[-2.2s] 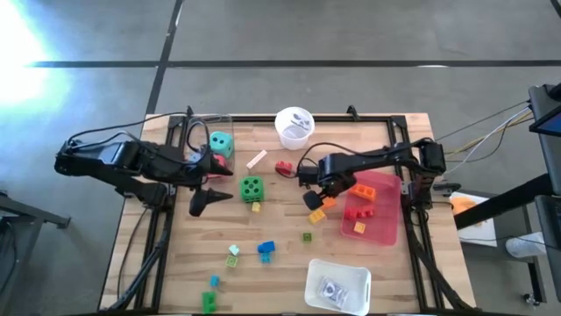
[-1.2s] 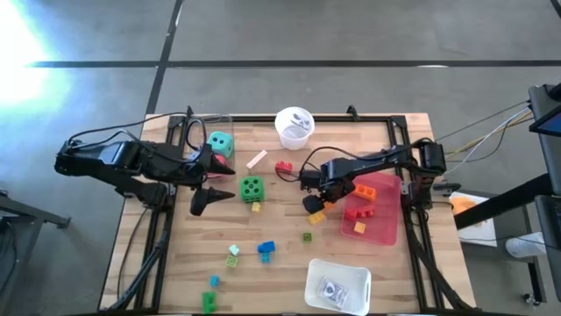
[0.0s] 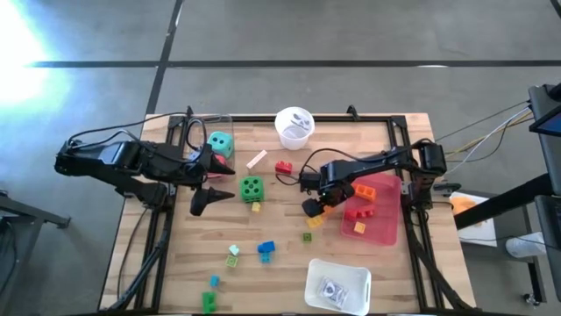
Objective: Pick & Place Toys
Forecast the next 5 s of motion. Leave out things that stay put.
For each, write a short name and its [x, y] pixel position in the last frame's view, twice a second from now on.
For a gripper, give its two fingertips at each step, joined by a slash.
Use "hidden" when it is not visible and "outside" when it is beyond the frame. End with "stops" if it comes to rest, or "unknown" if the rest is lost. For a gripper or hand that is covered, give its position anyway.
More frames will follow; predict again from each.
orange block: [327, 208] [327, 209] [340, 187] [378, 200] [381, 212] [381, 218] [380, 220] [380, 222] [380, 224] stops
robot's left gripper: [235, 174]/[235, 195] [235, 174]/[235, 195] [235, 174]/[235, 195] [235, 174]/[234, 196] [235, 174]/[234, 196] [236, 175]/[236, 196] [242, 184]/[243, 203] [241, 185]/[243, 202] stops
robot's right gripper: [320, 214]/[331, 208] [320, 214]/[330, 208] [330, 201]/[341, 195] [365, 206]/[378, 201] [372, 219]/[385, 213] [370, 225]/[383, 220] [373, 228]/[385, 222] [371, 230]/[383, 224] [371, 230]/[384, 224] [367, 230]/[385, 223] [366, 232]/[384, 223]

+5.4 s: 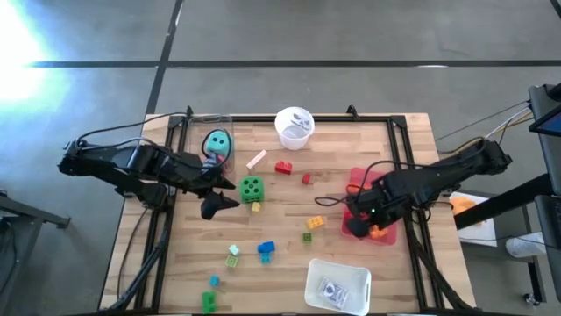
long yellow brick: [316, 222] [316, 222] hidden [314, 225] [314, 225] hidden [330, 207] [364, 198] hidden hidden [370, 223]
robot's right gripper: [361, 239]/[379, 231] [329, 237]/[333, 217] [323, 235]/[319, 214] [317, 231]/[313, 216] [321, 228]/[319, 219] [319, 228]/[318, 221] [338, 217]/[340, 211] [369, 211]/[373, 207] [380, 213]/[387, 211] [370, 221]/[377, 219] [367, 228]/[373, 224]

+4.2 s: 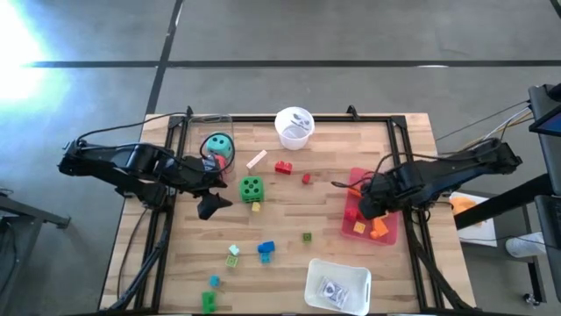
robot's left gripper: [227, 187]/[232, 204] [227, 187]/[232, 204] [227, 187]/[232, 204] [227, 187]/[232, 204] [227, 187]/[232, 204] [228, 188]/[237, 202] [236, 191]/[251, 201] [242, 206]/[261, 210] [249, 209]/[267, 212] stops
robot's right gripper: [379, 215]/[386, 213] [371, 224]/[378, 221] [367, 228]/[373, 225] [367, 228]/[373, 225] [363, 231]/[377, 222] [367, 229]/[382, 217] [359, 211]/[377, 201] [365, 191]/[382, 181] [365, 186]/[381, 174] stops

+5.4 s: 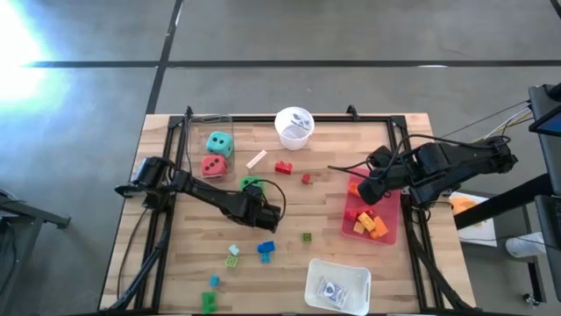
small pale yellow brick: hidden hidden hidden [278, 190] [281, 169] [283, 167] [291, 168] [297, 170] [298, 170] [302, 170] [330, 174]
robot's left gripper: [253, 205]/[264, 208] [254, 209]/[259, 210] [264, 211]/[269, 213] [281, 192]/[283, 194] [285, 174]/[285, 174] [287, 171]/[286, 171] [297, 174]/[295, 173] [302, 174]/[302, 174] [303, 174]/[302, 173] [303, 177]/[301, 178] [290, 182]/[294, 189]
robot's right gripper: [363, 186]/[378, 174] [362, 186]/[378, 174] [356, 188]/[370, 175] [326, 195]/[329, 173] [297, 189]/[302, 162] [286, 188]/[293, 161] [286, 186]/[293, 159] [287, 184]/[293, 160] [290, 175]/[293, 165] [292, 175]/[295, 165] [322, 181]/[324, 173]

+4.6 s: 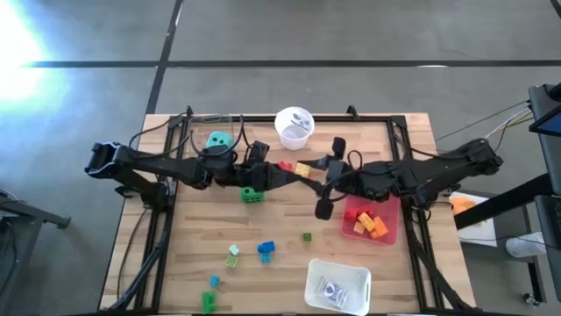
small pale yellow brick: [302, 170] [337, 175] hidden hidden hidden hidden hidden hidden hidden [378, 209] [378, 208]
robot's left gripper: [303, 177]/[301, 179] [282, 183]/[290, 191] [265, 180]/[276, 191] [265, 182]/[275, 193] stops
robot's right gripper: [295, 175]/[298, 166] [330, 184]/[332, 176] [372, 179]/[378, 175] [383, 194]/[387, 188] [384, 204]/[388, 199] [384, 208]/[387, 203] [375, 210]/[379, 205] [376, 211]/[380, 206] [374, 214]/[381, 204] [374, 215]/[385, 200] [372, 210]/[383, 194]

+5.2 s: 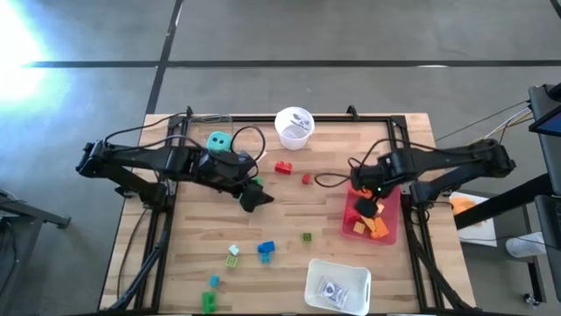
robot's left gripper: [262, 189]/[273, 200] [243, 212]/[256, 225] [224, 242]/[239, 257] [227, 248]/[240, 264] [229, 243]/[242, 259] [229, 242]/[241, 259] [229, 243]/[238, 255] [233, 243]/[241, 256] [232, 243]/[240, 256] [232, 245]/[238, 256] [233, 250]/[236, 257]
robot's right gripper: [362, 208]/[374, 192] [335, 216]/[341, 198] stops

